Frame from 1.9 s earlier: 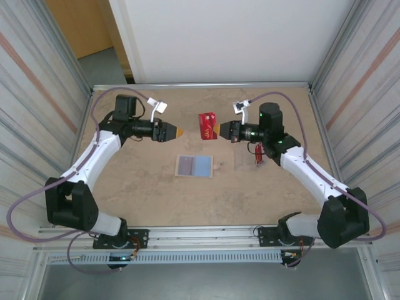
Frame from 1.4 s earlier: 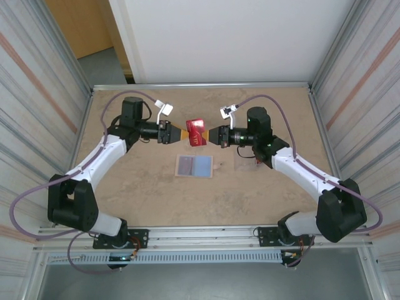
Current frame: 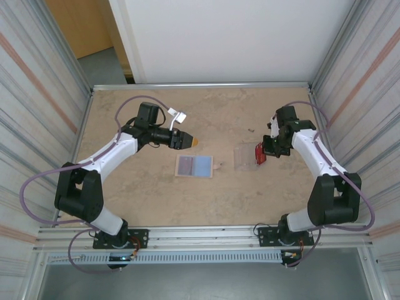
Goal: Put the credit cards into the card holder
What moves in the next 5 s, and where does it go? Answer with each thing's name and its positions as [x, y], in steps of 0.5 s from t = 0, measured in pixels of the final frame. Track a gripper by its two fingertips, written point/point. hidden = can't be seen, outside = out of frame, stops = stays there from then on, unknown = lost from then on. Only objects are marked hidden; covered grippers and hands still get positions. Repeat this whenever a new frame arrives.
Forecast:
robot's left gripper: [193, 141]/[197, 143] [192, 140]/[196, 143] [192, 140]/[196, 143] [192, 140]/[196, 143] [192, 140]/[196, 143] [192, 140]/[196, 143] [231, 145]/[231, 145] [244, 162]/[244, 162] stops
robot's right gripper: [265, 152]/[265, 152] [260, 150]/[260, 150] [261, 150]/[261, 150] [261, 149]/[262, 149] [260, 149]/[263, 149] [257, 150]/[268, 149] [259, 151]/[274, 151] [259, 153]/[274, 153] [261, 152]/[275, 152] [259, 156]/[273, 156] [261, 156]/[274, 156]

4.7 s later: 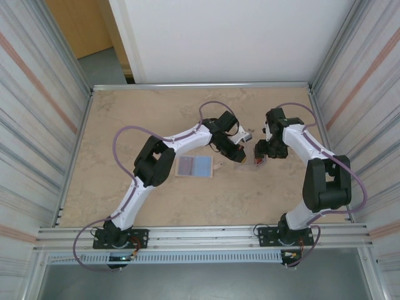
red VIP credit card: [259, 154] [259, 154] [260, 154] [260, 154] [261, 154] [260, 153] [251, 153] [235, 154] [220, 155] [208, 158] [201, 163]
robot's left gripper: [244, 162]/[244, 162] [244, 162]/[244, 162] [244, 162]/[244, 162] [244, 162]/[244, 162] [244, 162]/[244, 162] [244, 162]/[244, 162] [244, 162]/[244, 162] [238, 156]/[241, 158] [189, 141]/[190, 142] [182, 161]/[182, 161] [180, 163]/[181, 163]
robot's right gripper: [260, 157]/[273, 157] [262, 155]/[274, 155] [263, 155]/[270, 155] [265, 155]/[266, 155] [265, 154]/[265, 154] [264, 154]/[264, 154] [263, 153]/[263, 153] [262, 141]/[262, 141] [232, 154]/[232, 154] [210, 162]/[210, 162] [205, 166]/[205, 166]

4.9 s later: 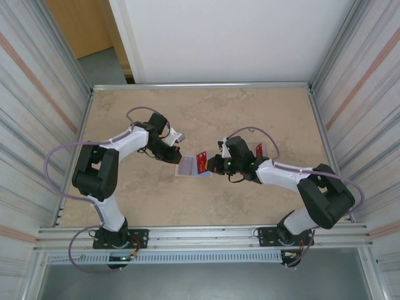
red VIP credit card: [201, 163] [198, 164] [198, 166] [196, 166] [196, 164] [194, 164] [193, 164] stops
robot's right gripper: [206, 166]/[206, 166] [203, 167]/[203, 167] [202, 169]/[202, 169] [200, 169]/[200, 169] [201, 167]/[201, 167] [199, 168]/[199, 168] [198, 168]/[198, 168] [197, 166]/[197, 166] [195, 167]/[195, 167] [193, 168]/[196, 169] [192, 166]/[196, 167]

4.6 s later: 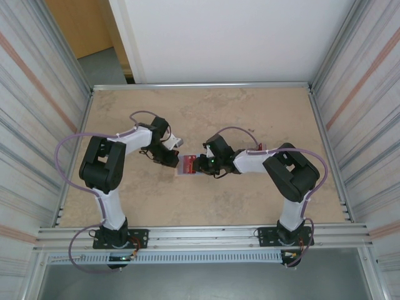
robot's right gripper: [193, 168]/[197, 169] [190, 166]/[194, 167] [192, 166]/[197, 167] [192, 160]/[197, 161] [192, 162]/[197, 163] [185, 163]/[191, 164] [183, 162]/[189, 163] [188, 160]/[195, 161] [197, 163]/[204, 164] [194, 166]/[201, 167] [185, 165]/[192, 166]

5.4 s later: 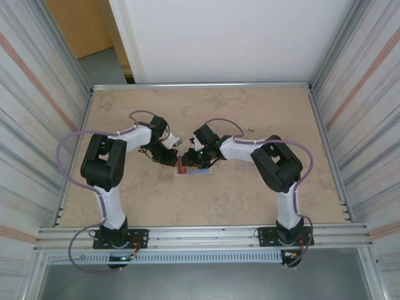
robot's left gripper: [176, 166]/[176, 166] [183, 156]/[183, 157] [189, 157]/[189, 157] [189, 162]/[189, 162] [189, 162]/[189, 162] [189, 162]/[189, 162] [188, 162]/[188, 162] [180, 149]/[181, 148] [168, 147]/[170, 146] [173, 153]/[174, 153] [205, 137]/[205, 137]
robot's right gripper: [182, 165]/[189, 166] [182, 165]/[188, 166] [183, 165]/[188, 166] [182, 164]/[188, 165] [193, 156]/[200, 158] [192, 162]/[198, 164] [190, 164]/[196, 166] [185, 161]/[191, 163] [173, 162]/[179, 164] [182, 157]/[188, 159] [230, 140]/[243, 142]

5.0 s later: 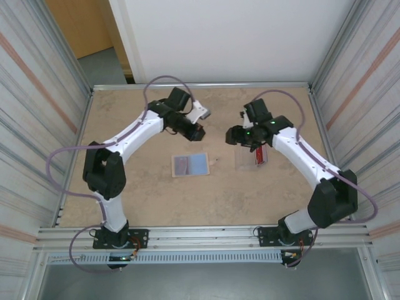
robot's left gripper: [204, 137]/[204, 137] [241, 144]/[241, 144] [247, 154]/[247, 154] [245, 158]/[245, 158] stops
robot's right gripper: [229, 140]/[242, 142] [266, 149]/[282, 154] [261, 149]/[276, 154] [258, 153]/[273, 156] [261, 155]/[276, 157] [262, 155]/[277, 157] [261, 154]/[276, 157] [261, 156]/[276, 158] [263, 155]/[277, 157] [263, 155]/[276, 157] [265, 154]/[271, 155]

